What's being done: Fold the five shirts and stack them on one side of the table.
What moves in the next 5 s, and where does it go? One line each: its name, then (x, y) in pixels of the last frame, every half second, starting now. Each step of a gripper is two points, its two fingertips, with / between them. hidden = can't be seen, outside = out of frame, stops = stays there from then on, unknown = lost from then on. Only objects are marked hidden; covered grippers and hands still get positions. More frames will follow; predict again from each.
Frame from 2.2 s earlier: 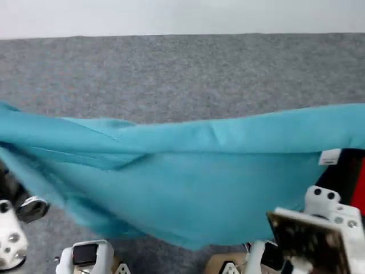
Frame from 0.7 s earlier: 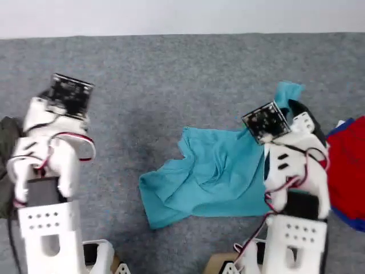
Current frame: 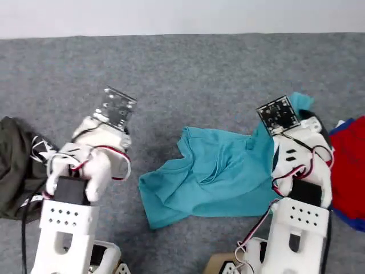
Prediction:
teal T-shirt: (226, 171) (225, 172) (225, 172) (225, 172) (225, 172) (224, 172) (222, 167) (220, 145) (194, 122) (184, 125) (170, 151)
left gripper: (100, 122)/(114, 127) (163, 123)/(177, 131) (194, 147)/(201, 160) (205, 167)/(210, 180) (207, 167)/(210, 175) (202, 155)/(205, 158) (171, 107)/(175, 110) (142, 63)/(148, 67) (68, 37)/(74, 42) (51, 43)/(57, 48) (68, 63)/(74, 67)
right gripper: (295, 114)/(301, 110) (290, 127)/(295, 124) (289, 130)/(294, 127) (289, 130)/(294, 127) (289, 130)/(294, 127) (289, 130)/(294, 127) (290, 128)/(296, 126) (319, 100)/(325, 96) (326, 98)/(333, 94) (316, 107)/(323, 103) (263, 155)/(269, 152)

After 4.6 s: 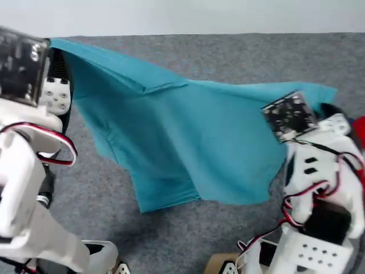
teal T-shirt: (182, 126) (170, 153) (168, 162) (176, 138) (179, 115) (172, 113) (174, 147) (174, 164) (157, 158) (178, 164) (189, 159)
left gripper: (48, 44)/(54, 49) (73, 69)/(78, 73) (98, 98)/(103, 101) (100, 65)/(105, 68) (92, 24)/(98, 28) (71, 33)/(76, 42) (31, 85)/(38, 96) (17, 98)/(23, 110) (3, 87)/(6, 98) (54, 84)/(57, 95) (101, 79)/(105, 85)
right gripper: (314, 109)/(321, 104) (261, 153)/(267, 149) (249, 139)/(254, 136) (257, 85)/(262, 82) (266, 57)/(273, 54) (267, 58)/(274, 53) (286, 111)/(295, 106) (304, 142)/(313, 138) (312, 138)/(321, 134) (305, 126)/(312, 122) (284, 107)/(291, 103)

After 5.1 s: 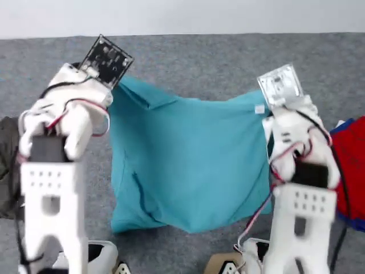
teal T-shirt: (190, 158) (195, 134) (197, 116) (198, 102) (199, 98) (201, 113) stops
left gripper: (109, 78)/(114, 83) (118, 58)/(123, 62) (125, 38)/(130, 42) (130, 16)/(136, 22) (126, 5)/(139, 16) (118, 14)/(135, 28) (113, 41)/(129, 49) (112, 72)/(127, 79) (122, 103)/(132, 109) (125, 128)/(133, 135) (127, 128)/(135, 135)
right gripper: (279, 103)/(286, 99) (275, 73)/(280, 70) (275, 54)/(280, 51) (278, 41)/(284, 38) (277, 40)/(288, 36) (277, 59)/(292, 55) (285, 75)/(300, 73) (281, 109)/(296, 108) (270, 146)/(285, 144) (265, 152)/(280, 150) (265, 154)/(273, 154)

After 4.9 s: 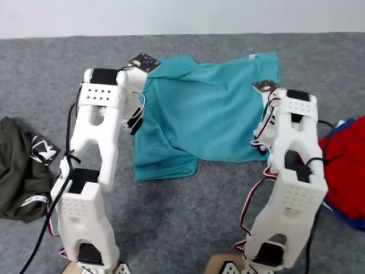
teal T-shirt: (202, 113) (204, 114) (204, 113) (204, 113) (204, 113) (204, 113) (206, 106) (195, 103) (182, 122) (173, 151) (169, 167)
left gripper: (125, 128)/(133, 135) (133, 130)/(141, 138) (139, 152)/(147, 162) (137, 161)/(146, 170) (136, 170)/(145, 179) (136, 174)/(142, 180) (134, 146)/(138, 149) (105, 97)/(110, 101) outside outside outside
right gripper: (263, 154)/(272, 154) (271, 155)/(276, 154) (279, 150)/(283, 149) (279, 150)/(283, 149) (279, 150)/(283, 149) (279, 150)/(283, 149) (283, 137)/(288, 136) (292, 117)/(297, 115) (303, 117)/(311, 114) (316, 130)/(328, 127) (322, 133)/(335, 130)

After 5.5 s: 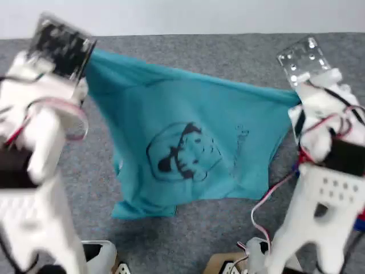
teal T-shirt: (185, 132) (189, 132) (151, 119) (118, 116) (110, 120) (107, 124) (109, 127) stops
left gripper: (84, 57)/(88, 62) (106, 53)/(110, 57) (90, 17)/(95, 19) (72, 6)/(78, 11) (38, 36)/(43, 40) (14, 59)/(21, 63) (16, 73)/(28, 77) (28, 89)/(43, 92) (59, 137)/(73, 142) (85, 190)/(97, 199) (89, 188)/(99, 193)
right gripper: (300, 102)/(306, 98) (284, 89)/(290, 86) (291, 70)/(301, 65) (300, 81)/(314, 76) (299, 109)/(313, 105) (295, 127)/(309, 123) (291, 134)/(305, 130) (290, 136)/(304, 133) (288, 140)/(302, 137) (285, 144)/(300, 141) (286, 144)/(300, 142)

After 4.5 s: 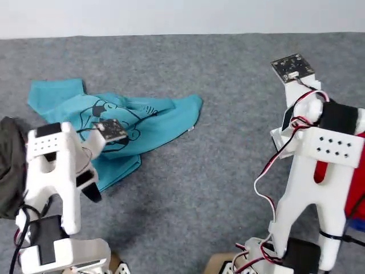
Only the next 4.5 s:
teal T-shirt: (110, 128) (110, 128) (110, 127) (109, 121) (109, 114) (105, 118) (99, 129) (92, 137) (84, 140) (84, 140)
left gripper: (86, 192)/(98, 201) (89, 188)/(99, 193) (91, 185)/(96, 188) (93, 164)/(98, 168) (95, 144)/(100, 147) (80, 139)/(85, 142) (54, 143)/(59, 147) (30, 149)/(35, 153) (12, 156)/(17, 159) (17, 160)/(22, 163)
right gripper: (285, 144)/(299, 142) (286, 144)/(301, 142) (287, 144)/(301, 142) (280, 164)/(294, 161) (274, 183)/(288, 180) (250, 191)/(262, 185) (213, 191)/(223, 182) (179, 188)/(186, 176) (151, 179)/(157, 167) (140, 164)/(144, 157)

